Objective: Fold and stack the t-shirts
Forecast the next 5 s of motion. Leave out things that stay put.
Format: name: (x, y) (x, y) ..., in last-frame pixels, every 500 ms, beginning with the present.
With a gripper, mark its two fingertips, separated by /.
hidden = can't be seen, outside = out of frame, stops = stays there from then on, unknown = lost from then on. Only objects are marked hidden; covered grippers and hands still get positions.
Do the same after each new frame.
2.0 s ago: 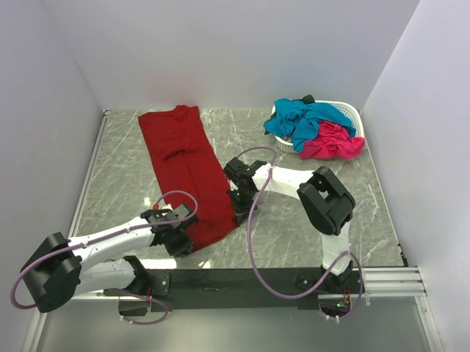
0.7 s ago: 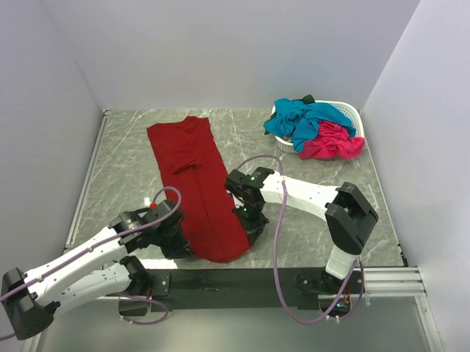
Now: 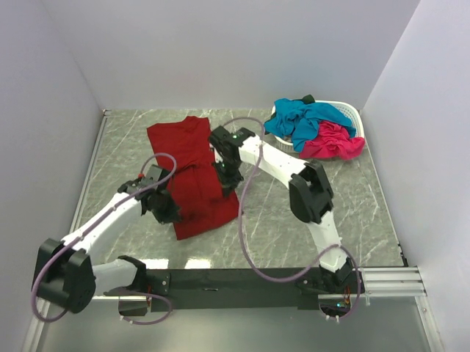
dark red t-shirt: (193, 175) (191, 168) (190, 166) (189, 165) (189, 164) (189, 164) (190, 164) (190, 164) (191, 171) (190, 180) (189, 183)
robot's left gripper: (179, 220)/(179, 220) (169, 192)/(169, 192) (163, 186)/(163, 186) (163, 179)/(163, 179) (165, 177)/(165, 177) (152, 180)/(170, 169) (179, 184)/(199, 176) (195, 195)/(216, 190) (198, 202)/(219, 200) (187, 218)/(210, 214) (180, 200)/(202, 194)
robot's right gripper: (225, 196)/(225, 196) (228, 176)/(228, 176) (219, 167)/(219, 167) (219, 167)/(219, 167) (220, 164)/(220, 164) (215, 158)/(228, 157) (221, 170)/(234, 167) (226, 196)/(238, 193) (231, 202)/(243, 199) (235, 209)/(247, 207) (229, 213)/(240, 210)

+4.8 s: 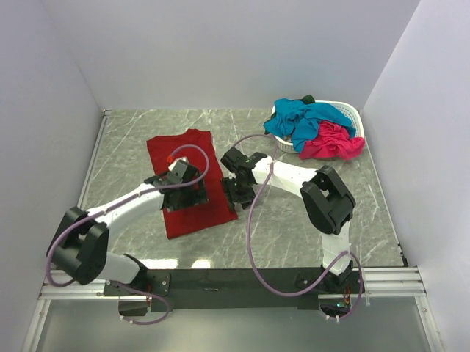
robot's left gripper: (182, 207)/(205, 202) (178, 183)/(200, 178) (171, 182)/(193, 178) (164, 173)/(187, 165) (155, 211)/(178, 201) (161, 224)/(184, 212) (166, 237)/(183, 227) (168, 239)/(179, 231) (169, 240)/(178, 234) (175, 234)/(176, 234) (179, 230)/(179, 230)
robot's right gripper: (230, 211)/(242, 208) (227, 215)/(238, 212) (227, 218)/(238, 215) (229, 222)/(237, 220) (229, 221)/(237, 219) (233, 219)/(234, 218) (232, 219)/(232, 219) (232, 219)/(232, 219) (232, 219)/(232, 219) (233, 219)/(233, 219) (238, 217)/(238, 217)

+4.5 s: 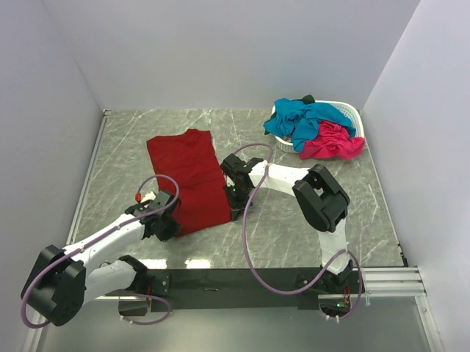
dark red t-shirt: (189, 183) (195, 189) (201, 195) (207, 201) (207, 194) (208, 190) (207, 188) (206, 187) (205, 186) (204, 184) (202, 179)
robot's left gripper: (175, 234)/(176, 234) (179, 230)/(180, 230) (186, 242)/(187, 242) (191, 244)/(191, 244) (189, 223)/(189, 223) (184, 203)/(184, 203) (177, 192)/(177, 192) (175, 187)/(175, 187) (174, 188)/(174, 188) (171, 184)/(171, 184) (158, 174)/(176, 162)
robot's right gripper: (233, 219)/(233, 219) (239, 217)/(239, 217) (248, 222)/(248, 222) (258, 231)/(258, 231) (243, 193)/(243, 193) (234, 168)/(234, 168) (226, 159)/(226, 159) (219, 157)/(219, 157) (216, 154)/(216, 154) (214, 154)/(214, 154) (213, 145)/(222, 145)

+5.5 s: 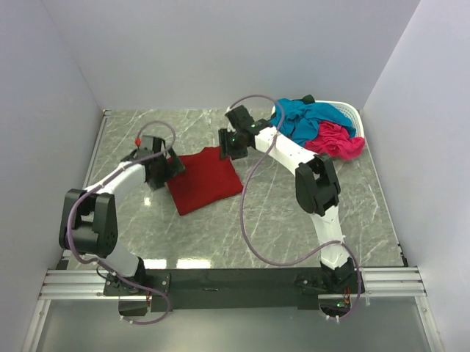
dark red t-shirt: (202, 178) (202, 178) (202, 178) (203, 179) (205, 178) (209, 176) (197, 172) (160, 166) (139, 161) (132, 157) (127, 156)
robot's left gripper: (165, 184)/(184, 172) (169, 201)/(186, 187) (169, 202)/(186, 188) (171, 199)/(187, 185) (181, 190)/(196, 178) (193, 184)/(196, 182) (180, 177)/(180, 177) (142, 165)/(142, 165) (121, 161)/(121, 161) (116, 158)/(116, 158) (100, 161)/(122, 155)
robot's right gripper: (220, 159)/(231, 158) (225, 174)/(232, 173) (230, 180)/(234, 179) (231, 180)/(235, 180) (231, 182)/(235, 181) (232, 183)/(236, 182) (237, 185)/(242, 185) (242, 184)/(246, 184) (244, 187)/(249, 187) (240, 188)/(244, 188) (236, 189)/(241, 189)

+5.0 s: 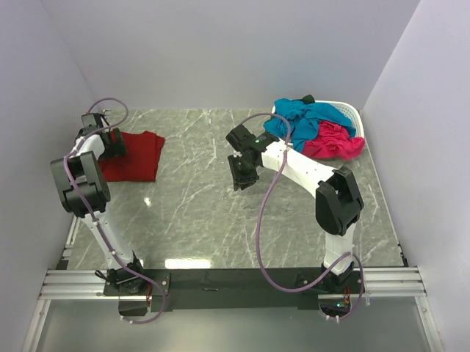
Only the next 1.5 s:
robot's left gripper: (100, 161)/(122, 155) (96, 158)/(119, 149) (142, 157)/(165, 150) (183, 177)/(206, 171)
robot's right gripper: (236, 189)/(241, 188) (233, 190)/(239, 190) (241, 185)/(248, 185) (263, 177)/(279, 177)

